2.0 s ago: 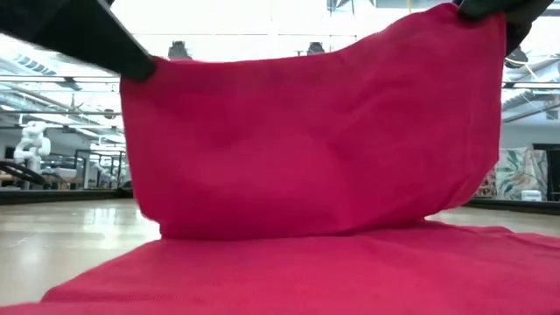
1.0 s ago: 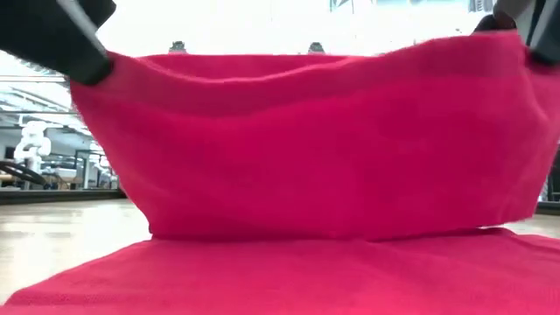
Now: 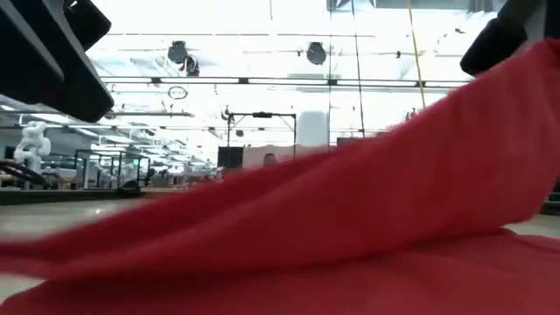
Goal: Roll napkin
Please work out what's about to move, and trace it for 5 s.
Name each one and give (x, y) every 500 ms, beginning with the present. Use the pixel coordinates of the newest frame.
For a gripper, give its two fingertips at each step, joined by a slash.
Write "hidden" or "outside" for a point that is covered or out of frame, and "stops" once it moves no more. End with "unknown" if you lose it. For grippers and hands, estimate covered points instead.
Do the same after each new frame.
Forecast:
red cloth napkin: (333, 236) (315, 262) (315, 262) (312, 261) (297, 258) (275, 244) (252, 231) (235, 222) (226, 223) (232, 222) (236, 221)
robot's left gripper: (109, 111)/(62, 91) (118, 109)/(73, 89) (221, 100)/(218, 99) (220, 222)/(221, 229) (230, 115)/(230, 114) (248, 216)/(248, 221) (220, 200)/(219, 209) (238, 120)/(238, 118) (164, 212)/(144, 210) (139, 145)/(114, 132) (194, 154)/(188, 151)
robot's right gripper: outside/(555, 73) outside/(556, 76) outside/(448, 44) (331, 207)/(330, 207) (306, 113)/(306, 113) (303, 226)/(304, 226) (290, 192)/(290, 192) (280, 112)/(280, 112) (300, 229)/(300, 229) (295, 192)/(295, 192) (268, 157)/(268, 157)

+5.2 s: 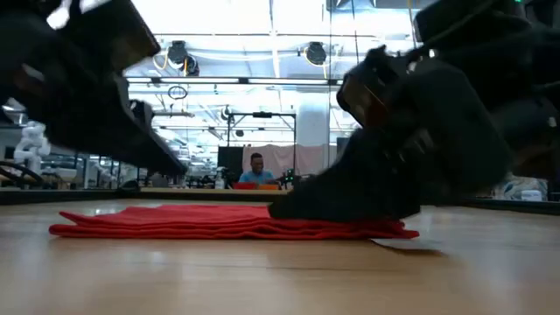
robot's left gripper: (185, 174)/(179, 174) (170, 209)/(164, 218) (200, 126)/(196, 127) (176, 182)/(169, 185) (177, 210)/(172, 218) (192, 154)/(186, 156) (189, 142)/(181, 140) (198, 157)/(186, 155) (166, 163)/(149, 161) (164, 152)/(135, 160) (188, 160)/(132, 177)
robot's right gripper: (272, 220)/(272, 220) (269, 193)/(269, 193) (289, 45)/(289, 46) (290, 169)/(291, 169) (297, 224)/(298, 225) (273, 155)/(273, 156) (298, 188)/(298, 188) (301, 216)/(301, 216) (288, 196)/(289, 196) (285, 180)/(286, 180) (288, 180)/(289, 180)

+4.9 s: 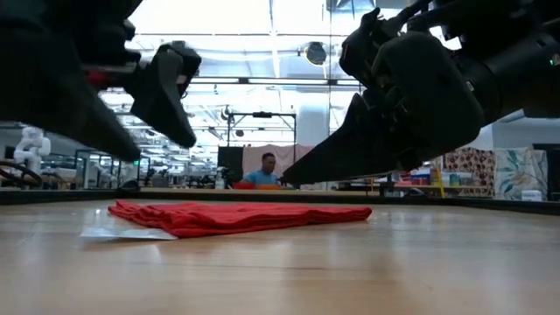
red cloth napkin: (238, 218) (238, 218) (238, 218) (239, 217) (241, 215) (246, 210) (251, 205) (253, 205) (255, 206) (262, 206) (270, 206)
robot's left gripper: (190, 147)/(135, 161) (186, 161)/(137, 186) (198, 181)/(150, 210) (207, 204)/(162, 233) (199, 228)/(193, 232) (235, 207)/(234, 207) (259, 192)/(259, 192) (258, 191)/(257, 191) (256, 191)/(256, 191) (260, 191)/(251, 190) (177, 167)/(153, 175)
robot's right gripper: (287, 177)/(288, 178) (302, 184)/(303, 184) (305, 182)/(307, 185) (293, 159)/(295, 163) (296, 159)/(298, 164) (319, 182)/(317, 179) (282, 205)/(289, 174) (272, 205)/(278, 183) (267, 203)/(272, 186) (267, 197)/(269, 193) (285, 193)/(285, 192)

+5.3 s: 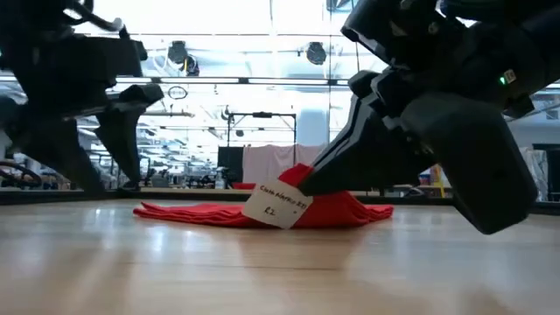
red cloth napkin: (274, 206) (277, 206) (278, 206) (274, 203) (251, 187) (225, 158) (237, 162) (250, 169) (263, 176) (257, 171) (240, 166)
robot's left gripper: (138, 182)/(105, 198) (157, 185)/(132, 203) (158, 202)/(131, 217) (150, 213)/(145, 216) (90, 192)/(90, 192) (34, 86)/(33, 85) (102, 108)/(102, 108) (97, 91)/(97, 90) (135, 122)/(134, 122) (149, 132)/(148, 132) (90, 61)/(89, 61)
robot's right gripper: (304, 186)/(304, 185) (304, 184)/(304, 183) (304, 184)/(304, 183) (304, 184)/(304, 183) (305, 166)/(305, 165) (325, 88)/(324, 88) (323, 101)/(323, 101) (331, 99)/(331, 100) (339, 121)/(339, 121) (338, 139)/(338, 138) (338, 62)/(337, 63)

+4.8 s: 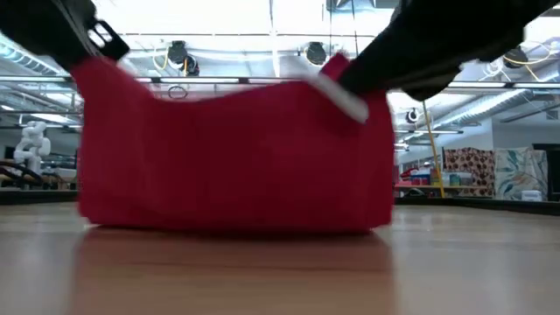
red cloth napkin: (236, 157) (245, 179) (236, 191) (236, 192) (229, 206) (226, 213) stops
robot's left gripper: (90, 62)/(89, 62) (124, 142)/(124, 142) (146, 157)/(146, 157) (152, 157)/(152, 157) (155, 155)/(155, 156) (151, 159)/(150, 159) (107, 194)/(103, 197) (127, 210)/(122, 214) (148, 208)/(141, 213) (124, 200)/(116, 199) (127, 216)/(120, 219)
robot's right gripper: (341, 87)/(340, 88) (319, 136)/(319, 136) (315, 155)/(315, 155) (314, 160)/(315, 160) (311, 168)/(315, 167) (311, 139)/(318, 136) (370, 169)/(371, 168) (343, 207)/(344, 207) (316, 189)/(316, 189) (325, 186)/(325, 186) (350, 190)/(350, 190)

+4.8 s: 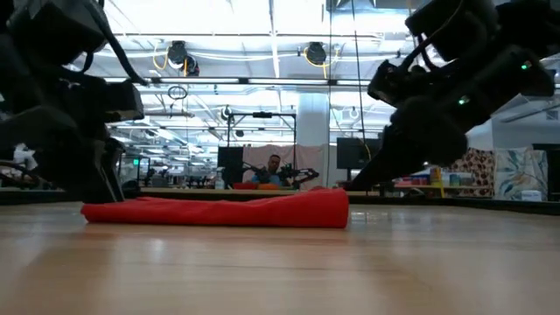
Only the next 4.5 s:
red cloth napkin: (221, 210) (232, 210) (194, 211) (186, 211) (197, 211) (214, 211) (230, 211) (236, 211) (247, 213) (263, 214)
robot's left gripper: (123, 213)/(116, 216) (160, 202)/(154, 206) (155, 163)/(153, 163) (127, 158)/(123, 155) (134, 189)/(124, 184) (144, 221)/(135, 225) (164, 200)/(153, 207) (161, 156)/(148, 152) (161, 215)/(153, 220) (212, 192)/(206, 196)
robot's right gripper: (352, 187)/(352, 187) (322, 213)/(322, 213) (270, 225)/(270, 225) (280, 197)/(280, 197) (312, 166)/(312, 166) (317, 237)/(317, 237) (345, 231)/(345, 231) (314, 177)/(314, 177) (317, 217)/(317, 217) (326, 204)/(326, 204)

